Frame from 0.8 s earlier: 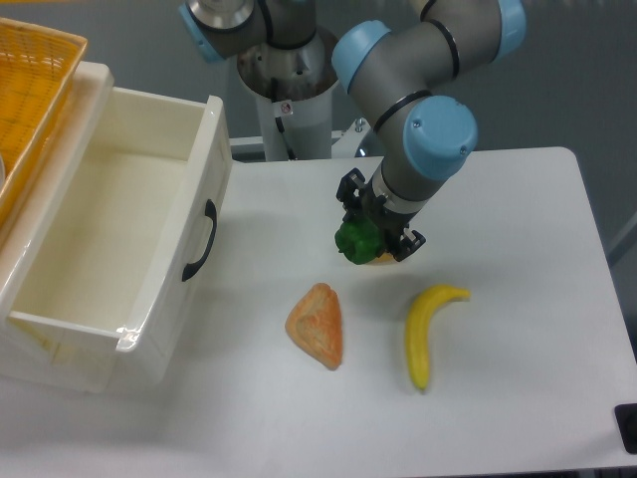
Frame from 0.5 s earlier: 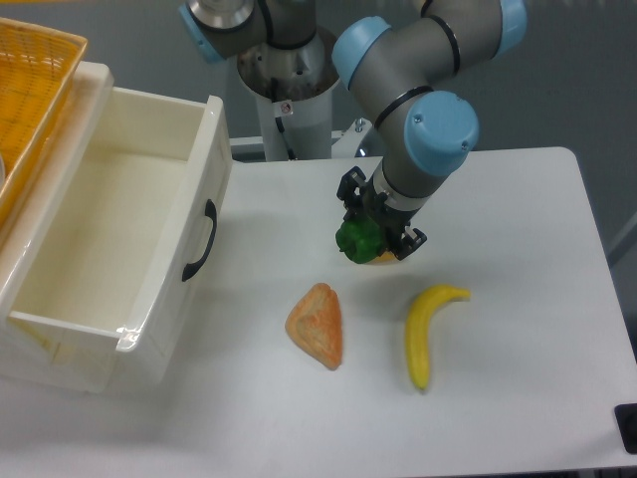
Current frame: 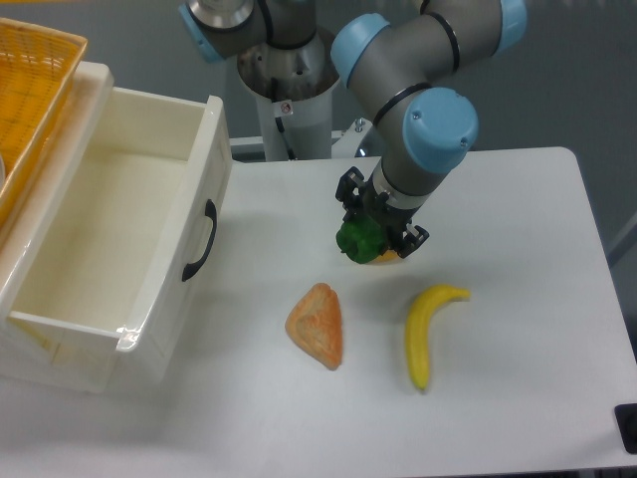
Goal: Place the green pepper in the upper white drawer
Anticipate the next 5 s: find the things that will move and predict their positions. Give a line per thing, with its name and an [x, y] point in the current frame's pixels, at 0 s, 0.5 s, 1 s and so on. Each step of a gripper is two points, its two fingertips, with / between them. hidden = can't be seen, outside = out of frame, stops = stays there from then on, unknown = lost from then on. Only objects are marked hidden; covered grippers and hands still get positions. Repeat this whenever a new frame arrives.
green bell pepper: [361, 238] [354, 232] [318, 214] [282, 195] [243, 182] [197, 171] [166, 170] [152, 181] [138, 193] [150, 246] [153, 245]
gripper: [374, 243]/[357, 227] [367, 236]/[348, 221] [332, 217]/[310, 204] [296, 198]/[272, 185] [253, 186]/[227, 173] [211, 171]/[182, 155] [172, 167]/[144, 150] [154, 180]/[123, 159] [160, 186]/[109, 149] [157, 188]/[103, 147] [242, 200]/[184, 164]

